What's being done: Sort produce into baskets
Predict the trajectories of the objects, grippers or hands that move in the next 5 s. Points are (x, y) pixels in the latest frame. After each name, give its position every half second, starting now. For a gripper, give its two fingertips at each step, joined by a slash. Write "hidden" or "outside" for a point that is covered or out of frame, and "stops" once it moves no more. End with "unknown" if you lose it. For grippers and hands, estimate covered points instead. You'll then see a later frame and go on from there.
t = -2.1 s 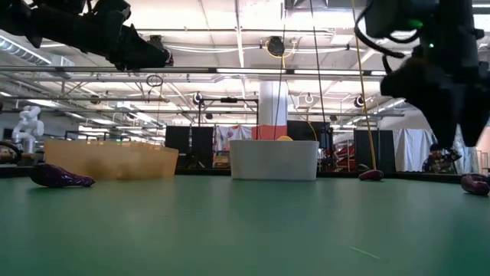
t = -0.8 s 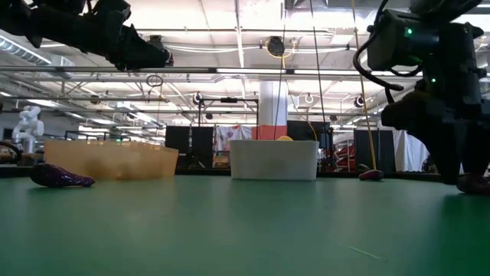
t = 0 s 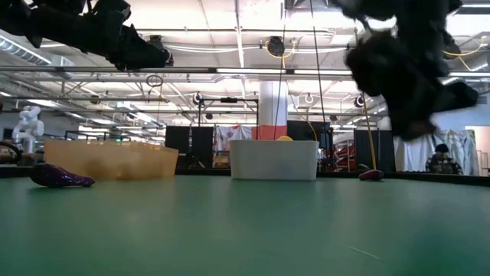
dark purple eggplant: (60, 176) (60, 176) (60, 176) (60, 176) (60, 176) (60, 176) (60, 176) (62, 176) (65, 177) (68, 177) (117, 154)
robot's right gripper: (404, 144)/(411, 147) (429, 43)/(437, 50) outside outside outside (482, 35)/(485, 53) (217, 31)/(223, 42) (89, 108)/(103, 113) (18, 154)/(44, 156) (41, 191)/(63, 190) (93, 161)/(98, 163)

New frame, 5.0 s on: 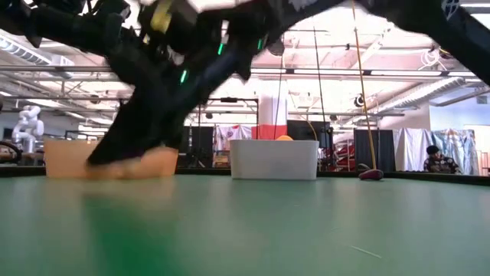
dark purple eggplant: (117, 154) (248, 57) hidden hidden hidden hidden hidden hidden hidden hidden hidden
robot's right gripper: (93, 161)/(98, 163) (222, 65)/(221, 72) (426, 81)/(419, 83) outside outside (401, 88)/(407, 89) (370, 139)/(375, 137) (363, 157)/(364, 154) (375, 173)/(372, 169) (376, 176)/(373, 173) (376, 173)/(376, 173)

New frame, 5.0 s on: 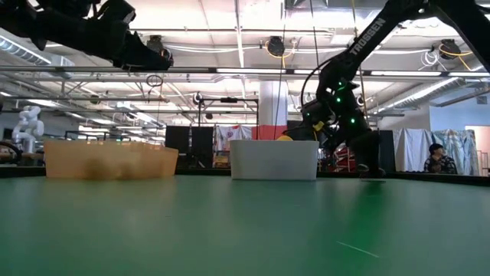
reddish-purple eggplant: (372, 174) (382, 140) (430, 90) hidden hidden hidden hidden hidden hidden hidden hidden
robot's left gripper: (168, 67)/(169, 63) (170, 61)/(171, 57) (170, 60)/(171, 55) (170, 63)/(170, 55) (170, 63)/(170, 55) (168, 47)/(169, 36) (150, 23)/(145, 8) (140, 52)/(137, 38) (141, 77)/(139, 63) (137, 102)/(138, 90) (137, 103)/(139, 90)
robot's right gripper: (376, 173)/(376, 173) (378, 141)/(379, 142) (463, 79)/(464, 81) outside outside (430, 27)/(421, 43) (381, 43)/(378, 48) (360, 79)/(360, 79) (354, 102)/(354, 102) (367, 114)/(367, 114) (367, 116)/(367, 116)

